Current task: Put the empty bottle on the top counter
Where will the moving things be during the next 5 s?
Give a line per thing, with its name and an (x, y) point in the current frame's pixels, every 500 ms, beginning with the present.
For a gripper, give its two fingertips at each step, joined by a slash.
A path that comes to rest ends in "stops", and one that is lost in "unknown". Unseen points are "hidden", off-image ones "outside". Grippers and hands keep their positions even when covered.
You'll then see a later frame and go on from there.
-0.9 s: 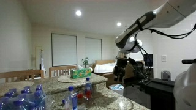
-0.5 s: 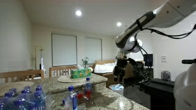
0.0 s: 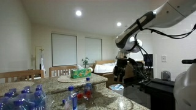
empty clear plastic bottle with blue cap: (71, 101) (71, 101) (71, 101) (71, 101) (71, 101) (71, 101) (71, 101) (72, 101) (74, 99) (72, 92) (67, 81)
gripper: (121, 82)/(116, 82) (121, 82)/(116, 82) (110, 86)/(105, 87) (81, 78)/(74, 81) (69, 84)/(62, 89) (70, 86)/(62, 90) (74, 88)/(66, 93) (74, 91)/(69, 95) (76, 89)/(73, 92) (74, 83)/(71, 85) (68, 71)/(65, 73)

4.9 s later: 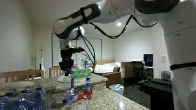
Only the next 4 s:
empty clear plastic bottle with blue cap: (69, 83) (61, 76) (60, 77) (60, 78) (58, 78) stops
gripper: (70, 74)/(67, 76) (63, 68)/(59, 70) (60, 68)/(56, 69) (62, 70)/(58, 71) (61, 70)/(57, 71) (61, 69)/(53, 70) (60, 65)/(49, 66) (68, 57)/(57, 57) (80, 49)/(70, 50)

